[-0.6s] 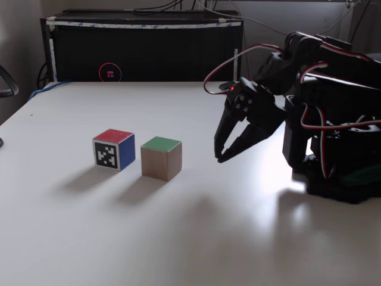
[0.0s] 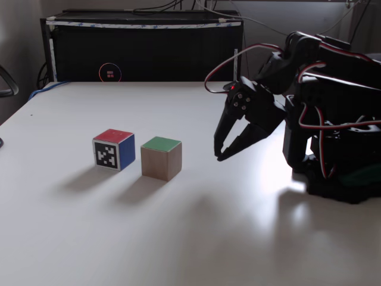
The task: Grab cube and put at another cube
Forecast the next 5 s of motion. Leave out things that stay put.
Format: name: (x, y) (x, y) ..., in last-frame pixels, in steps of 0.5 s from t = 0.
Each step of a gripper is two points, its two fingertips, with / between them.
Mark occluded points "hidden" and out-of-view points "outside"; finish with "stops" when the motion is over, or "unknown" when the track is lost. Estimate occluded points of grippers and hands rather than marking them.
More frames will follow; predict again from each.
wooden cube with green top: (161, 159) (161, 159) (161, 159) (161, 159) (161, 159) (161, 158) (161, 158) (161, 158) (163, 146) (157, 134) (138, 123)
gripper: (219, 159)/(219, 159) (208, 148)/(208, 147) (197, 128)/(181, 112) (188, 133)/(156, 121) (187, 133)/(151, 118) (181, 152)/(147, 139) (175, 163)/(143, 150) (173, 172)/(148, 162) (171, 166)/(148, 157) (172, 140)/(148, 129) (152, 131)/(128, 121)

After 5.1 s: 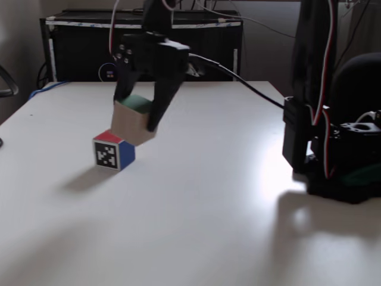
wooden cube with green top: (135, 120) (127, 114) (120, 108) (117, 116) (113, 119) (109, 120) (112, 121) stops
gripper: (148, 132)/(124, 122) (134, 116)/(114, 105) (129, 119)/(110, 109) (126, 127)/(108, 117) (122, 130)/(104, 121) (122, 124)/(99, 113) (129, 127)/(102, 116) (136, 90)/(105, 74) (178, 64)/(134, 32) (200, 89)/(161, 43) (209, 147)/(175, 117)

